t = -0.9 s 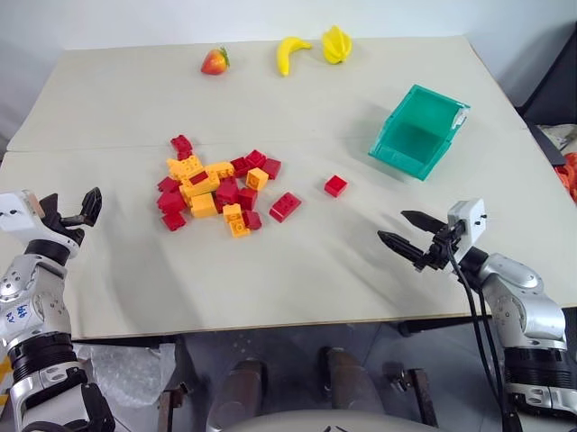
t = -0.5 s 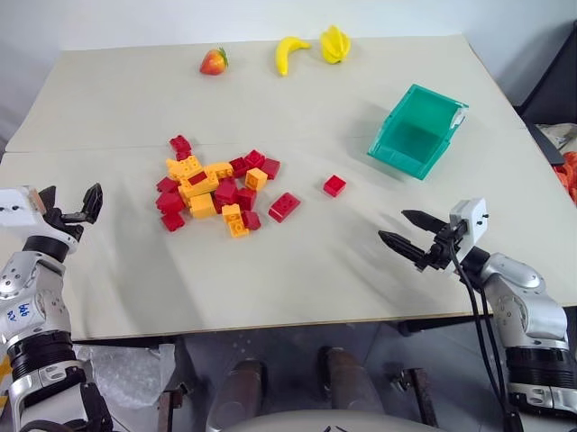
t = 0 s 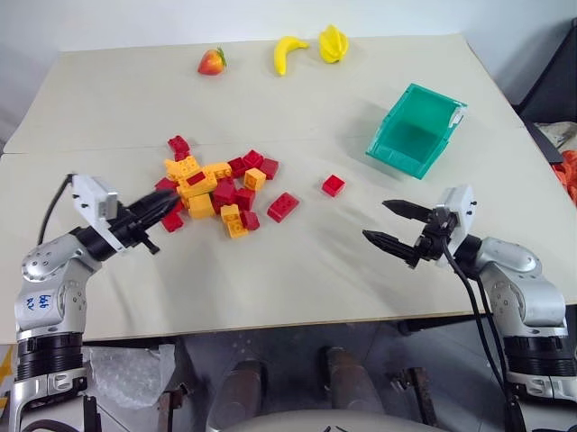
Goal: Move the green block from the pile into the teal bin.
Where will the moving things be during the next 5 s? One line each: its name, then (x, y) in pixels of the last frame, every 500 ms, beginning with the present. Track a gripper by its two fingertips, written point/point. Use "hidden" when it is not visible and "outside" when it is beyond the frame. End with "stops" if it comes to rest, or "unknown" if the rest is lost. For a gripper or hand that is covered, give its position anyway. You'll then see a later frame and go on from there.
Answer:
green block: hidden (205, 188) (210, 187) (213, 189) (214, 188) (214, 186) (214, 184) (254, 197) (303, 213) (342, 226) (342, 226)
large yellow square block: (202, 205) (200, 207) (205, 216) (221, 241) (226, 246) stops
long yellow block: (199, 185) (191, 171) (190, 170) (189, 171) (190, 170) (192, 169) stops
long yellow block: (184, 167) (169, 159) (171, 162) (169, 164) (170, 163) (172, 162) stops
red block: (226, 192) (229, 187) (232, 185) (240, 183) (243, 182) stops
left gripper: (171, 189)/(179, 195) (191, 168)/(195, 172) (197, 183)/(201, 186) (176, 174)/(184, 183) (174, 174)/(188, 189) (191, 175)/(206, 191) (209, 175)/(224, 193) (232, 176)/(247, 199) (261, 177)/(275, 206) (265, 175)/(280, 208) (201, 174)/(221, 209)
right gripper: (362, 231)/(381, 203) (347, 228)/(368, 197) (343, 215)/(364, 184) (340, 210)/(360, 178) (335, 211)/(352, 176) (326, 214)/(342, 173) (317, 217)/(331, 170) (341, 218)/(360, 174) (371, 222)/(395, 180) (407, 244)/(430, 205) (359, 245)/(382, 212)

